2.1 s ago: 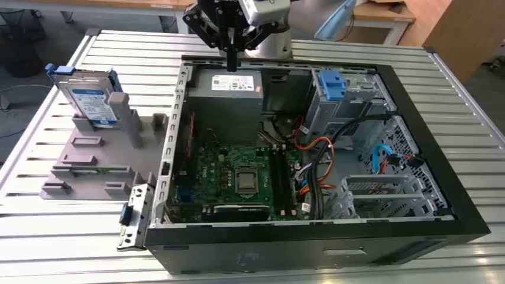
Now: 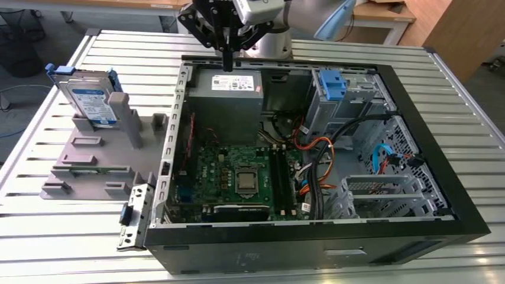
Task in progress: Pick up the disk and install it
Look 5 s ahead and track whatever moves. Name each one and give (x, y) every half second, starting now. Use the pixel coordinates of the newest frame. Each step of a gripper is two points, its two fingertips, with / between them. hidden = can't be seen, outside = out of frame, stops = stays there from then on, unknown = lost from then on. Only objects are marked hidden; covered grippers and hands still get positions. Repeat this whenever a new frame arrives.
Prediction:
gripper: (222, 76)/(221, 76) (221, 76)/(221, 76) (220, 76)/(220, 76) (220, 76)/(219, 76) (219, 76)/(219, 76) (218, 76)/(218, 76) (218, 76)/(218, 76) (217, 76)/(217, 76) (213, 77)/(213, 77) (208, 77)/(208, 77) (206, 77)/(205, 77)

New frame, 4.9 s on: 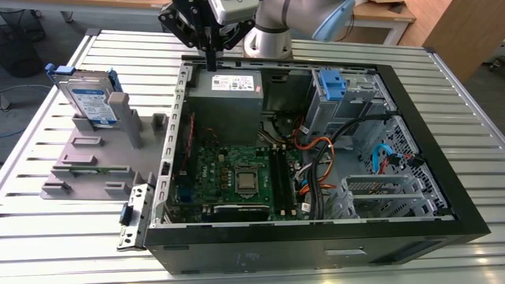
gripper: (206, 77)/(206, 77) (206, 77)/(205, 77) (204, 77)/(204, 77) (202, 77)/(202, 77) (202, 77)/(201, 77) (201, 77)/(201, 77) (200, 78)/(199, 78) (195, 78)/(194, 78) (190, 78)/(189, 78) stops

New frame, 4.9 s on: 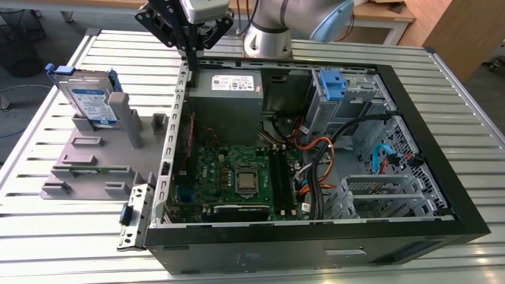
gripper: (188, 78)/(187, 78) (187, 78)/(186, 78) (185, 78)/(184, 78) (184, 78)/(183, 78) (183, 78)/(183, 78) (183, 78)/(183, 78) (180, 79)/(180, 79) (177, 79)/(177, 79) stops

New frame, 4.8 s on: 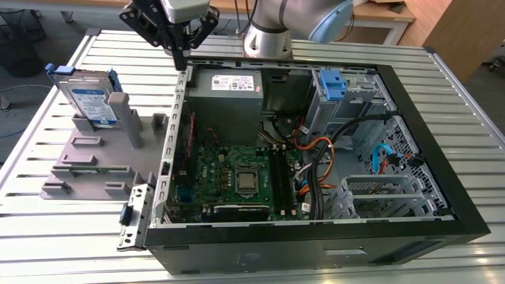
gripper: (175, 79)/(175, 79) (175, 79)/(174, 79) (173, 79)/(173, 79) (171, 79)/(171, 79) (170, 79)/(169, 79) (169, 79)/(168, 79) (168, 79)/(167, 79) (167, 79)/(167, 79) (166, 79)/(165, 79) (163, 79)/(163, 79) (161, 79)/(161, 79)

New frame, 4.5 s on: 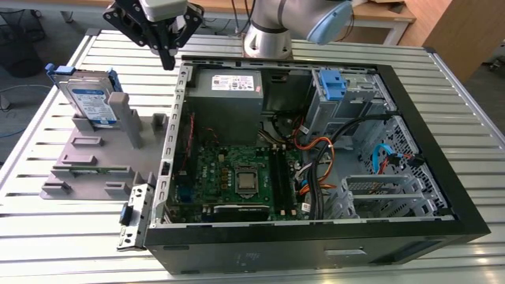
gripper: (163, 79)/(163, 79) (161, 79)/(161, 79) (159, 79)/(159, 79) (157, 80)/(157, 80) (155, 80)/(155, 80) (154, 80)/(153, 80) (150, 80)/(150, 80) (146, 80)/(146, 80) (146, 80)/(146, 80) (143, 80)/(142, 80) (140, 81)/(139, 81)

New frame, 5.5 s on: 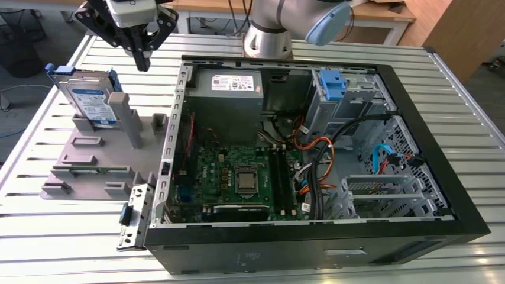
gripper: (138, 82)/(138, 82) (138, 82)/(138, 82) (137, 82)/(137, 82) (133, 83)/(133, 83) (130, 83)/(129, 83) (125, 83)/(124, 83) (118, 83)/(118, 83) (112, 82)/(111, 82) stops

